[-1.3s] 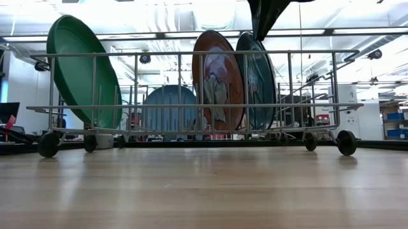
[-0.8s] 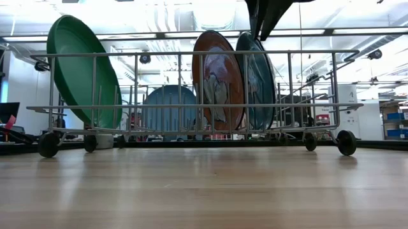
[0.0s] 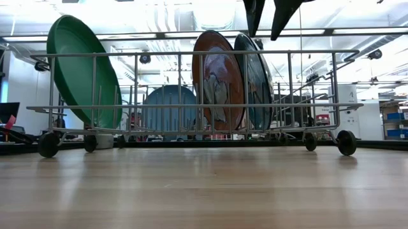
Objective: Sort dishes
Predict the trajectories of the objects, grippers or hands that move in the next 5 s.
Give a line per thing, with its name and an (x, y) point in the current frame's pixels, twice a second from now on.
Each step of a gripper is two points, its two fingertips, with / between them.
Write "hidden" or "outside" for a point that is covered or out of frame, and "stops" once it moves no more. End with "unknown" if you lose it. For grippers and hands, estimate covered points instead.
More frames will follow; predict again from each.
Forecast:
robot's right gripper: (254, 38)/(273, 41) (270, 15)/(284, 22) outside outside outside outside outside outside outside (312, 2)/(310, 3) (312, 2)/(309, 5)

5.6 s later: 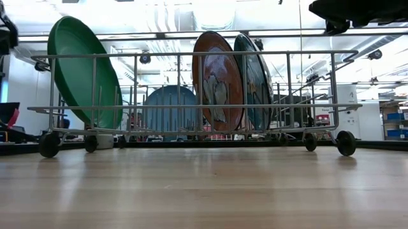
robot's left gripper: outside outside (77, 18)/(77, 18) (69, 30)/(69, 30) (68, 38)/(68, 38) (73, 51)/(73, 51) (68, 55)/(68, 55) (60, 58)/(60, 58) (57, 65)/(57, 65) (58, 74)/(58, 74) (61, 75)/(61, 75)
robot's right gripper: (312, 6)/(310, 7) (312, 8)/(310, 10) (313, 7)/(311, 8) (313, 12)/(311, 13) (313, 12)/(311, 13) (313, 12)/(311, 13) (313, 12)/(312, 13) (313, 12)/(312, 13) (314, 12)/(313, 12) outside (329, 22)/(329, 22)

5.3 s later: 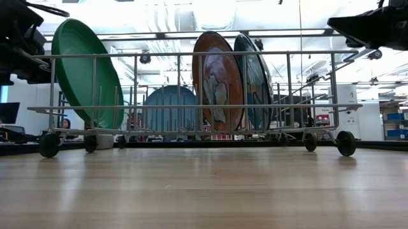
robot's right gripper: (329, 23)/(329, 23) (328, 26)/(328, 26) (328, 26)/(328, 26) (328, 27)/(328, 27) (319, 54)/(319, 54) stops

